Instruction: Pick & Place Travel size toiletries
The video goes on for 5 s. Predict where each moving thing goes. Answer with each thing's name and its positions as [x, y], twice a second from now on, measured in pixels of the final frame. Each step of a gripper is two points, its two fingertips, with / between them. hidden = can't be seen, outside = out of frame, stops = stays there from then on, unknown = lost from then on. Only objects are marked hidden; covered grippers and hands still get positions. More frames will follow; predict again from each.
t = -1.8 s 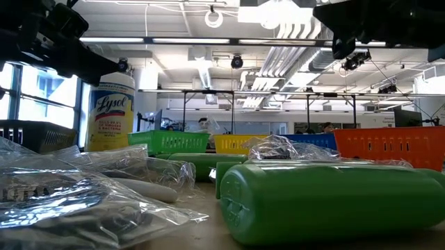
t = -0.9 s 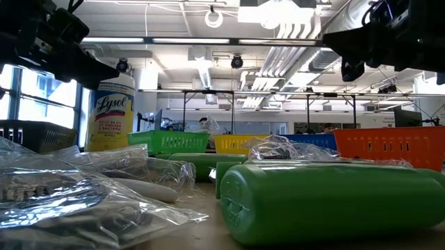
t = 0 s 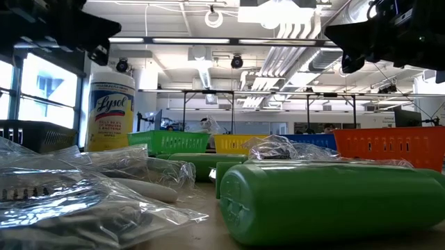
clear bag with white contents: [6, 154] [6, 154] [6, 154] [6, 154] [4, 155] [4, 142] [13, 51] [26, 34] [30, 55] [21, 100] [15, 130]
clear bag with dark contents: [76, 210] [76, 210] [76, 210] [76, 210] [76, 210] [76, 210] [65, 212] [61, 211] stops
robot's left gripper: [122, 28]/[122, 28] [140, 71]/[134, 66] [62, 73]/[3, 41] [24, 134]/outside [31, 146]/outside outside outside outside [43, 52]/[43, 52] [29, 97]/[29, 97] [26, 108]/[24, 108]

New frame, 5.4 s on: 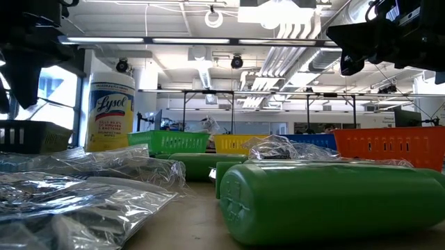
robot's left gripper: [35, 108]/[12, 108] [87, 48]/[61, 43] outside [122, 48]/[122, 48] [107, 54]/[107, 54] [105, 65]/[105, 65] [104, 72]/[104, 72] [108, 62]/[108, 62] stops
robot's right gripper: [327, 32]/[326, 32] [327, 32]/[326, 32] [327, 32]/[326, 32] [326, 33]/[326, 33] [326, 38]/[325, 38] [322, 43]/[322, 43] [320, 50]/[320, 51] [312, 40]/[312, 40] [437, 4]/[437, 4] outside outside

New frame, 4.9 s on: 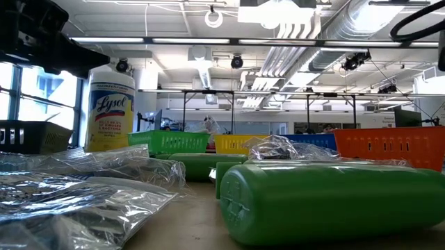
dark disposable razor: hidden hidden hidden hidden [416, 156] [367, 91] [314, 48] [304, 100] [306, 122] hidden hidden
robot's right gripper: outside outside outside outside outside outside [311, 44]/[312, 46] [320, 109]/[322, 109] [321, 130]/[323, 131] [323, 136]/[330, 137] [287, 81]/[295, 85]

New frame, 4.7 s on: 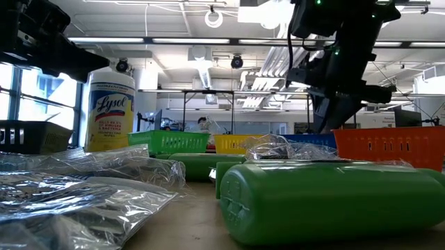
robot's left gripper: [108, 63]/[108, 63] [108, 63]/[108, 63] [109, 64]/[109, 64] [110, 59]/[110, 59] [109, 61]/[109, 61] [109, 61]/[109, 61] [113, 64]/[113, 64] [113, 66]/[113, 66] [118, 62]/[118, 62] [185, 65]/[184, 63] [266, 117]/[273, 99]
robot's right gripper: [317, 134]/[327, 135] [303, 13]/[306, 18] outside [324, 14]/[323, 15] [326, 24]/[326, 24] [334, 30]/[333, 30] [331, 52]/[331, 52] [323, 68]/[323, 68] [324, 69]/[324, 69] [325, 69]/[325, 69] [327, 65]/[327, 65]

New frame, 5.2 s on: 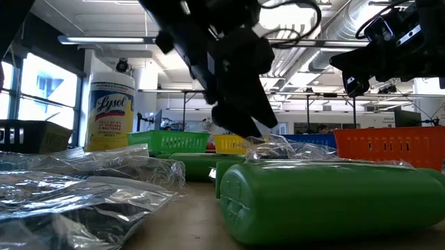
black hairbrush in clear wrapper: [286, 154] [286, 154] [286, 154] [286, 150] [281, 121] [234, 51] [174, 18] [210, 31] [313, 63] [364, 97] [382, 111]
robot's left gripper: [263, 142]/[274, 122] [268, 155]/[275, 132] [273, 169]/[280, 148] [274, 164]/[275, 159] [272, 131]/[272, 130] [244, 32]/[244, 32] [171, 27]/[171, 27] [206, 35]/[206, 35] [306, 61]/[306, 61] [364, 89]/[364, 89] [367, 107]/[367, 107]
robot's right gripper: [330, 62]/[330, 62] [330, 62]/[330, 62] [330, 62]/[330, 62] [330, 62]/[330, 62] [330, 62]/[330, 62] [332, 59]/[332, 59] [333, 51]/[333, 51] [334, 41]/[334, 42] outside outside outside

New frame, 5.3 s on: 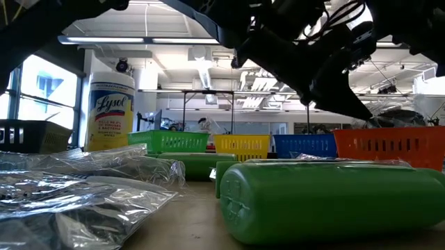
black hairbrush in clear wrapper: [393, 119] [390, 143] [389, 148] stops
robot's left gripper: [366, 115]/[366, 115] [346, 109]/[353, 108] [257, 18]/[256, 16] [151, 36]/[151, 36] [129, 64]/[129, 64] [127, 61]/[127, 61] [127, 61]/[127, 61] [128, 62]/[128, 62] stops
robot's right gripper: outside outside [354, 11]/[353, 11] [339, 31]/[339, 31] [334, 39]/[334, 39] [332, 46]/[332, 46] [331, 50]/[331, 50] [274, 43]/[274, 43] [207, 100]/[207, 102] [196, 117]/[200, 126] [196, 150]/[202, 149]

